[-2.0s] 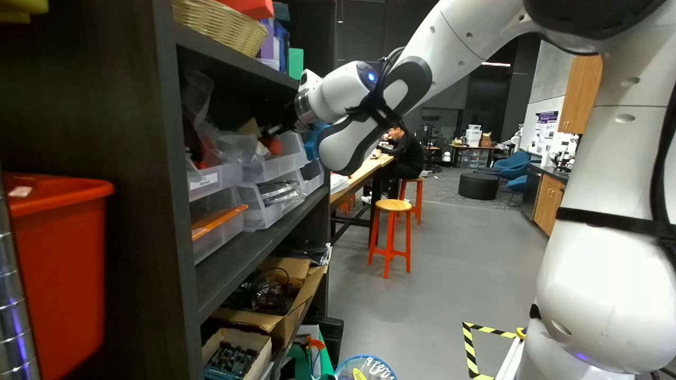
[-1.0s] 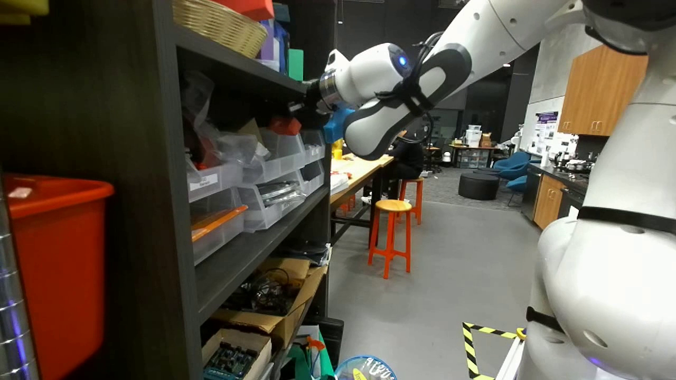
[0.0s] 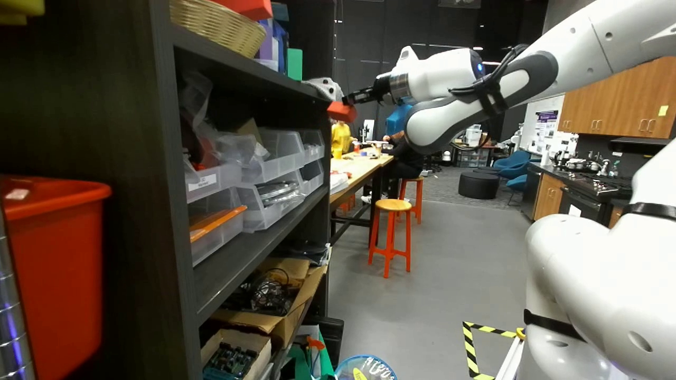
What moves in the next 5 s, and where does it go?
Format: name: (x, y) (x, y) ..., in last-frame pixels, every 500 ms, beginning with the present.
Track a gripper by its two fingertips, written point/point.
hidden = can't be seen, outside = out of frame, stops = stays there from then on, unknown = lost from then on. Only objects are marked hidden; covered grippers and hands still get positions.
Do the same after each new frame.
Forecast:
red block: (341, 112) (353, 85) (365, 55) (376, 18) hidden hidden (324, 1) (254, 8) (248, 4) hidden hidden
gripper: (342, 101)/(342, 101) (356, 78)/(356, 78) (366, 47)/(366, 47) (381, 3)/(380, 4) outside outside outside outside outside outside outside

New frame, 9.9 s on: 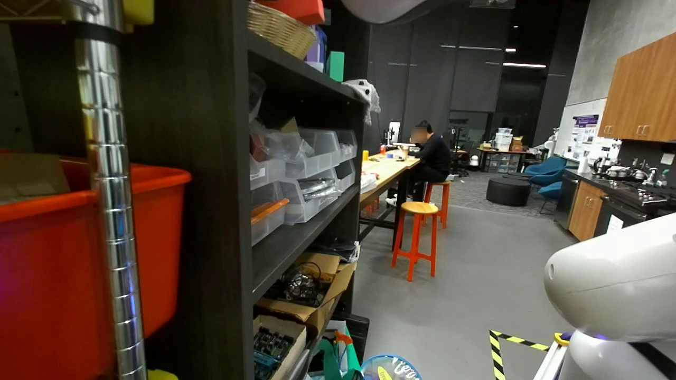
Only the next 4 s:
gripper: outside outside outside outside outside outside/(311, 24) (354, 52)/(342, 87) (346, 100)/(333, 128) (336, 126)/(320, 147)

